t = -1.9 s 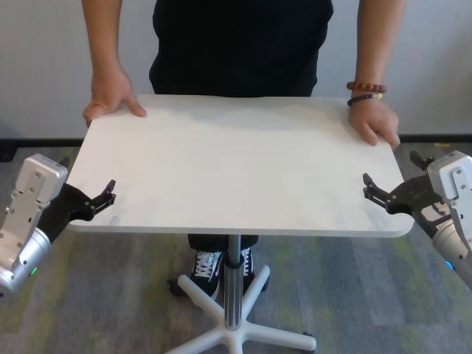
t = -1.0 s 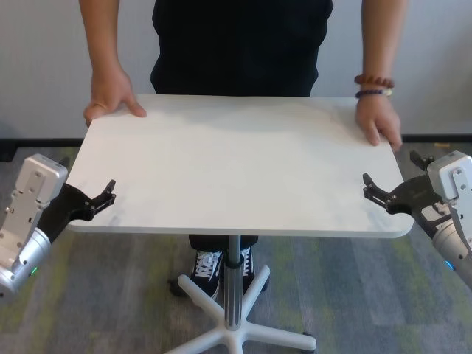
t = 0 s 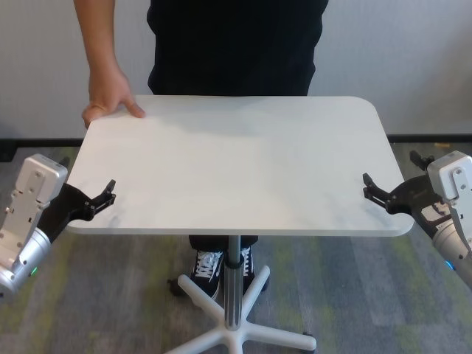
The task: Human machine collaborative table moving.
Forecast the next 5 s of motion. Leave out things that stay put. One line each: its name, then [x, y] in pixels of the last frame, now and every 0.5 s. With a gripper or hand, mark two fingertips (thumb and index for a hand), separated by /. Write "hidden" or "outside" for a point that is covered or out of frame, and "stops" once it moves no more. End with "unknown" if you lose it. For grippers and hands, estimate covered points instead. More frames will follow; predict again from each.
left gripper: [67, 158]/[114, 181] [67, 158]/[114, 181] [55, 174]/[101, 202] [42, 191]/[89, 223] [55, 215]/[95, 254] [83, 223]/[118, 262] [96, 227]/[128, 263] [93, 220]/[126, 251] [104, 217]/[132, 249] [110, 215]/[135, 248] [109, 215]/[135, 247]
right gripper: [412, 153]/[365, 175] [412, 153]/[365, 175] [392, 171]/[350, 203] [372, 190]/[335, 231] [367, 221]/[342, 265] [363, 230]/[344, 274] [360, 219]/[345, 262] [348, 215]/[338, 254] [343, 207]/[333, 246] [339, 201]/[330, 240] [338, 199]/[330, 238]
hand on the left: [142, 115]/[88, 126] [142, 115]/[88, 127] [142, 115]/[87, 127] [142, 116]/[87, 128] [142, 116]/[87, 128] [141, 117]/[86, 129] [140, 117]/[86, 130] [139, 118]/[84, 131] [138, 118]/[83, 132] [134, 120]/[83, 132] [123, 122]/[83, 131]
hand on the right: outside outside outside outside outside outside outside [383, 41]/[417, 63] [355, 91]/[397, 104] [342, 121]/[385, 128] [351, 121]/[384, 126]

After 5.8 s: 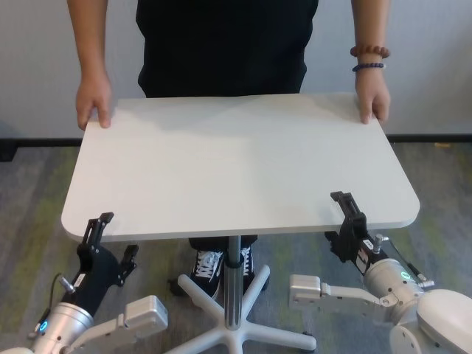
left gripper: [108, 215]/[133, 247] [108, 215]/[133, 247] [108, 215]/[133, 247] [108, 215]/[133, 247] [108, 215]/[133, 246] [108, 215]/[133, 246] [102, 214]/[130, 246] [94, 214]/[127, 248] [117, 216]/[144, 259] [126, 225]/[143, 264] [127, 242]/[136, 281]
hand on the left: [105, 125]/[83, 128] [105, 125]/[83, 129] [105, 126]/[83, 130] [104, 127]/[82, 131] [103, 128]/[81, 133] [103, 128]/[81, 133] [102, 129]/[80, 134] [99, 130]/[78, 136] [98, 131]/[76, 137] [108, 126]/[85, 131] [110, 124]/[87, 129]
hand on the right: [366, 122]/[382, 122] [366, 122]/[382, 122] [365, 122]/[382, 122] [364, 120]/[380, 121] [363, 119]/[379, 119] [362, 119]/[379, 119] [364, 119]/[380, 120] [365, 119]/[381, 121] [364, 119]/[381, 120] [370, 123]/[388, 125] [372, 126]/[391, 128]

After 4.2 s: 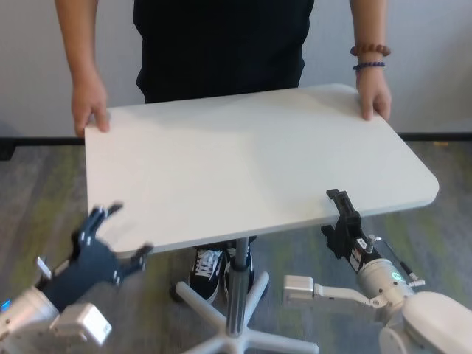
left gripper: [119, 206]/[149, 247] [131, 237]/[139, 276] [125, 246]/[133, 285] [117, 241]/[120, 278] [114, 239]/[113, 274] [128, 237]/[127, 272] [138, 231]/[134, 265] [143, 228]/[138, 260] [148, 225]/[142, 257] [152, 223]/[146, 253] [151, 224]/[146, 252]
hand on the left: [104, 131]/[81, 136] [110, 123]/[87, 128] [110, 125]/[88, 130] [110, 125]/[88, 130] [111, 125]/[88, 130] [111, 125]/[88, 130] [111, 125]/[88, 130] [106, 127]/[87, 133] [98, 130]/[85, 138] [91, 133]/[83, 144] [92, 133]/[84, 142]
hand on the right: [367, 119]/[385, 120] [372, 125]/[390, 128] [372, 127]/[391, 128] [372, 127]/[391, 129] [372, 127]/[392, 129] [372, 127]/[392, 128] [373, 128]/[392, 128] [374, 127]/[391, 127] [375, 125]/[390, 126] [376, 124]/[389, 125] [377, 121]/[389, 122]

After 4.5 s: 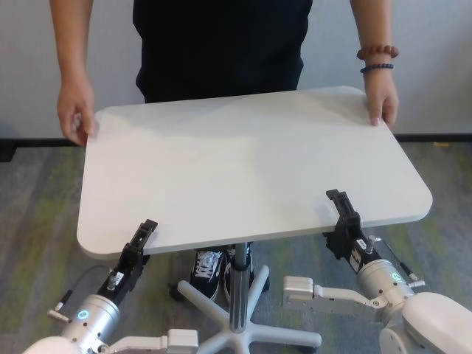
right gripper: [332, 192]/[325, 231] [331, 193]/[325, 230] [331, 194]/[325, 230] [330, 195]/[325, 229] [329, 200]/[326, 224] [329, 203]/[326, 220] stops
hand on the left: [91, 133]/[83, 144] [92, 133]/[84, 142] [93, 132]/[85, 139] [94, 132]/[86, 137] [91, 131]/[85, 137] [92, 132]/[85, 137] [95, 133]/[86, 137] [97, 132]/[86, 136] [99, 131]/[86, 135] stops
hand on the right: [376, 124]/[389, 125] [377, 121]/[389, 122] [379, 118]/[388, 120] [380, 115]/[387, 118] [378, 116]/[386, 119] [376, 116]/[385, 119] [374, 116]/[385, 117] stops

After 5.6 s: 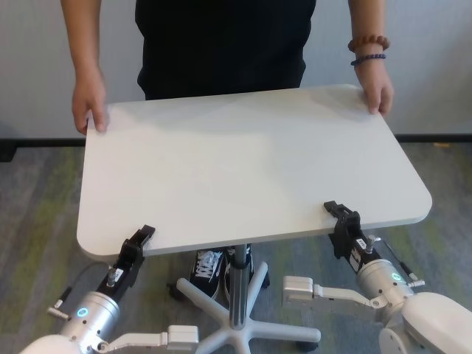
white rolling table: [241, 183] [239, 179] [242, 172] [247, 164] [254, 155] [260, 150] [263, 146] [267, 144] stops
left gripper: [150, 228]/[147, 244] [150, 223]/[147, 239] [153, 215]/[150, 231] [160, 205]/[157, 222] [170, 194]/[167, 210] [178, 186]/[175, 202] [182, 183]/[179, 199] [188, 181]/[185, 196] [195, 181]/[192, 197] [197, 182]/[194, 198] [199, 185]/[196, 201]
right gripper: [329, 204]/[326, 219] [329, 199]/[326, 214] [329, 191]/[326, 207] [329, 184]/[326, 200] [324, 176]/[322, 192] [325, 169]/[323, 185] [326, 166]/[324, 182] [324, 164]/[322, 179] [321, 164]/[318, 179] stops
hand on the left: [101, 131]/[86, 133] [100, 127]/[82, 130] [101, 120]/[83, 124] [105, 111]/[87, 115] [109, 98]/[92, 104] [117, 89]/[98, 98] [120, 84]/[101, 93] [126, 84]/[107, 90] [132, 88]/[114, 94] stops
hand on the right: [373, 113]/[384, 114] [371, 109]/[382, 111] [374, 101]/[385, 104] [378, 94]/[390, 97] [383, 87]/[396, 89] [389, 80]/[400, 83] [390, 76]/[402, 80] stops

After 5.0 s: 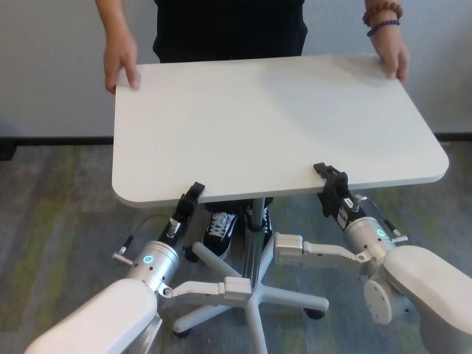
left gripper: [199, 185]/[196, 201] [201, 190]/[198, 206] [201, 193]/[199, 209] [202, 194]/[199, 209] [202, 193]/[199, 209] [202, 192]/[199, 208] [203, 187]/[198, 209] [203, 181]/[196, 209] [193, 182]/[190, 214] [184, 184]/[184, 220] [170, 161]/[190, 206]
right gripper: [319, 166]/[316, 181] [318, 172]/[315, 187] [317, 174]/[314, 190] [318, 176]/[315, 191] [318, 176]/[315, 191] [318, 175]/[315, 192] [318, 175]/[314, 200] [318, 175]/[312, 206] [318, 179]/[310, 213] [319, 184]/[308, 221] [338, 163]/[303, 201]
hand on the left: [135, 87]/[114, 93] [136, 91]/[115, 96] [136, 93]/[114, 98] [137, 94]/[115, 99] [137, 94]/[116, 99] [138, 94]/[117, 98] [140, 93]/[119, 97] [143, 95]/[121, 98] [140, 93]/[119, 95] stops
hand on the right: [391, 77]/[402, 80] [389, 83]/[400, 87] [387, 86]/[398, 89] [387, 89]/[398, 92] [387, 90]/[398, 92] [387, 90]/[399, 93] [390, 91]/[401, 94] [392, 91]/[404, 95] [384, 89]/[398, 93] [377, 88]/[393, 91] [377, 91]/[394, 92]

